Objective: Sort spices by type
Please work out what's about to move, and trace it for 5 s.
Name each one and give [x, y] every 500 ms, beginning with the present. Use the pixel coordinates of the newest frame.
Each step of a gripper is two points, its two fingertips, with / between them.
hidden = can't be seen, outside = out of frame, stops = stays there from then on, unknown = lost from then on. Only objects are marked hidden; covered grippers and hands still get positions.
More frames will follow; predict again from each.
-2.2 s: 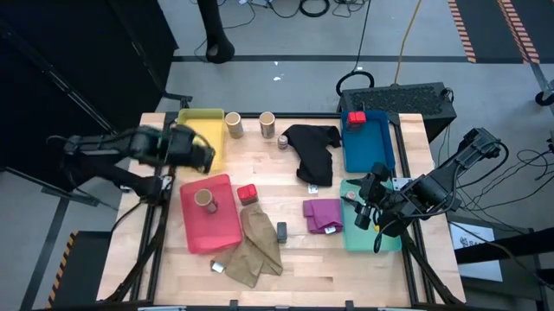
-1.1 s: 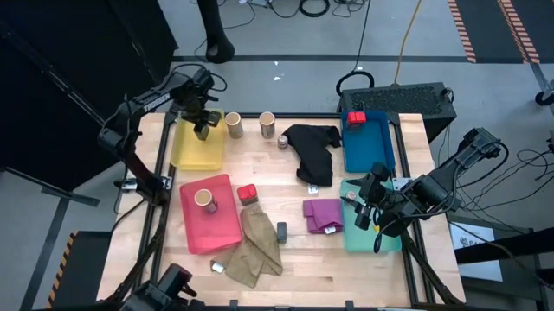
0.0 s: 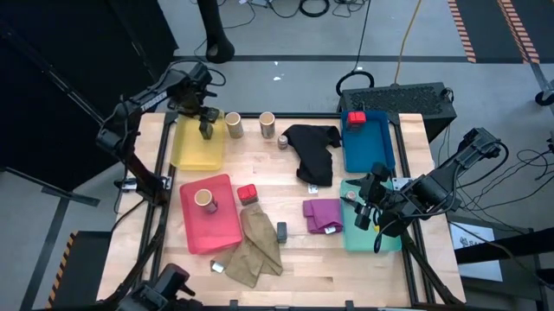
pink tray: [210, 213] [210, 213] [210, 213] [210, 213] [210, 213] [207, 214] [202, 215] stops
robot's left gripper: [193, 119]/[203, 122] [208, 142]/[214, 147] [209, 218]/[210, 218] [195, 243]/[195, 243] [196, 243]/[196, 243] [184, 241]/[184, 241] [172, 241]/[172, 241] [180, 248]/[180, 248] [234, 226]/[234, 226] [233, 217]/[233, 217] [226, 214]/[226, 214]

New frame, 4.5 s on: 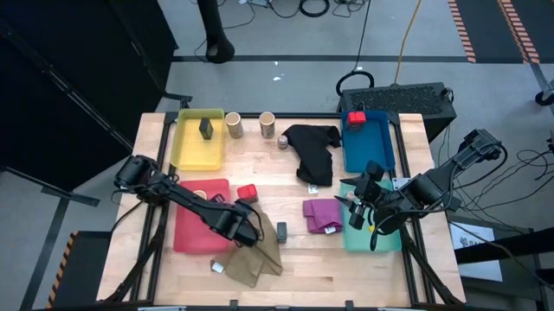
robot's left gripper: [233, 217]/[233, 217] [226, 214]/[226, 214] [225, 216]/[225, 216] [244, 212]/[244, 212] [255, 216]/[255, 216] [232, 175]/[232, 176] stops
robot's right gripper: [335, 195]/[340, 181] [335, 195]/[340, 181] [335, 195]/[340, 181] [327, 188]/[334, 176] [297, 189]/[304, 178] [281, 160]/[290, 152] [276, 140]/[283, 131] [279, 137]/[289, 130] [277, 144]/[287, 137] [279, 145]/[285, 140] [278, 148]/[280, 147]

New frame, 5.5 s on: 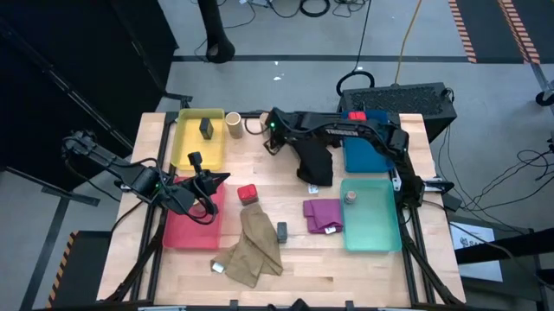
robot's right gripper: [277, 138]/[281, 134] [270, 140]/[280, 132] [271, 145]/[277, 140] [272, 147]/[277, 142] [280, 176]/[285, 169] [321, 192]/[327, 187] [355, 217]/[359, 210] [354, 218]/[361, 215] [350, 218]/[357, 216] [347, 219]/[359, 216] [352, 208]/[362, 206]

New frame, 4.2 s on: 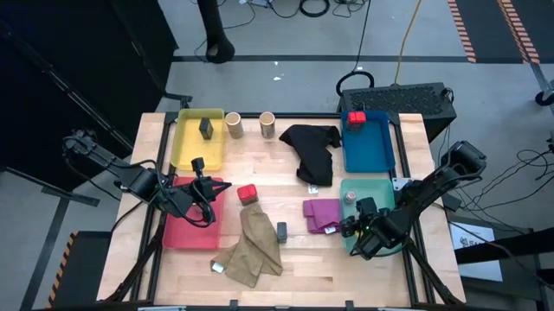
red-lidded spice container: [248, 194] [248, 194] [248, 194] [248, 194] [248, 194] [248, 194] [248, 194] [254, 196] [263, 198] [270, 200] [274, 202]
robot's left gripper: [232, 184]/[232, 184] [232, 184]/[232, 184] [232, 184]/[232, 184] [242, 193]/[242, 194] [249, 192]/[253, 208] [244, 181]/[248, 199] [245, 183]/[249, 200] [247, 184]/[250, 196] [255, 179]/[257, 192] [268, 191]/[269, 206] [274, 194]/[274, 209]
robot's right gripper: [347, 219]/[358, 217] [350, 215]/[360, 213] [346, 202]/[356, 198] [326, 196]/[334, 186] [326, 194]/[332, 184] [326, 186]/[333, 175] [326, 186]/[333, 175] [326, 186]/[333, 175] [319, 189]/[324, 177] [290, 210]/[292, 193] [283, 211]/[285, 194]

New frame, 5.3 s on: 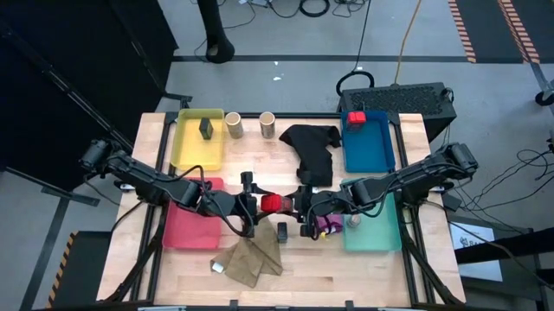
red-lidded spice container: [276, 203] [278, 201] [288, 195] [295, 200] [295, 202] [294, 202] [284, 197] [272, 194] [275, 203] [277, 207] [287, 192]
robot's left gripper: [276, 194]/[276, 209] [275, 188]/[276, 207] [268, 182]/[269, 204] [273, 189]/[274, 211] [289, 190]/[289, 211] [294, 197]/[293, 212] [287, 193]/[288, 206] [267, 190]/[270, 202] [272, 196]/[274, 208] [277, 204]/[277, 217] [271, 192]/[273, 208]
robot's right gripper: [284, 209]/[284, 198] [286, 208]/[287, 197] [296, 202]/[297, 191] [297, 207]/[297, 196] [295, 208]/[295, 196] [295, 209]/[295, 196] [296, 205]/[297, 187] [297, 202]/[299, 184] [280, 214]/[281, 193] [279, 215]/[280, 197] [282, 207]/[284, 195]

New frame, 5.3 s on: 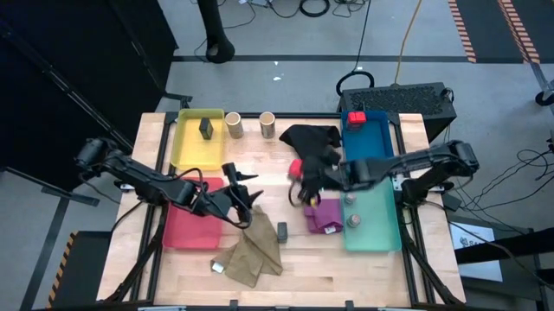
red-lidded spice container: [300, 170] hidden hidden hidden hidden hidden [357, 143] stops
robot's left gripper: [259, 175]/[263, 190] [254, 175]/[259, 189] [252, 174]/[258, 188] [252, 174]/[258, 188] [254, 189]/[256, 204] [244, 193]/[246, 209] [244, 193]/[246, 209] [245, 193]/[248, 210] [247, 193]/[250, 210] [252, 168]/[258, 185] [240, 125]/[248, 137]
robot's right gripper: [297, 178]/[303, 169] [338, 132]/[348, 128] [358, 139]/[368, 138] [355, 140]/[364, 140] [353, 142]/[363, 141] [352, 142]/[364, 140] [347, 134]/[359, 132] [321, 161]/[330, 153] [318, 195]/[322, 182] [323, 196]/[325, 183] [324, 191]/[327, 178]

